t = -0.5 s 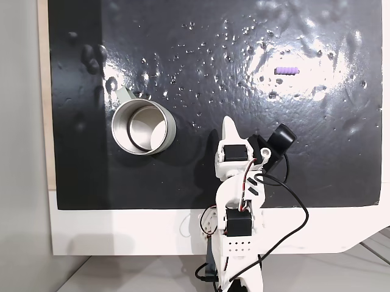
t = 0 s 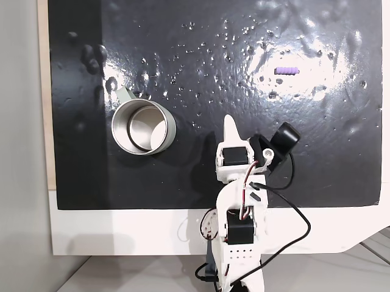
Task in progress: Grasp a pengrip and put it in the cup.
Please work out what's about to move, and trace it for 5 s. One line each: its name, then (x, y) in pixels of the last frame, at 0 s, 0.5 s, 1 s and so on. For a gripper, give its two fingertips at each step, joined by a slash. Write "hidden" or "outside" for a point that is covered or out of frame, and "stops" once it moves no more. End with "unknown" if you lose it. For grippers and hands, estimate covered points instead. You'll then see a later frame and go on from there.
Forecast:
purple pen grip: (286, 71) hidden hidden hidden hidden (287, 72) (288, 77) (305, 66) hidden hidden hidden
gripper: (233, 117)/(233, 117) (248, 100)/(248, 100) (276, 81)/(280, 55) (299, 86)/(303, 57) (294, 84)/(295, 58) (289, 84)/(289, 64) (291, 81)/(291, 80) (323, 69)/(323, 67) (269, 87)/(268, 86) (166, 113)/(165, 112) (136, 132)/(131, 127)

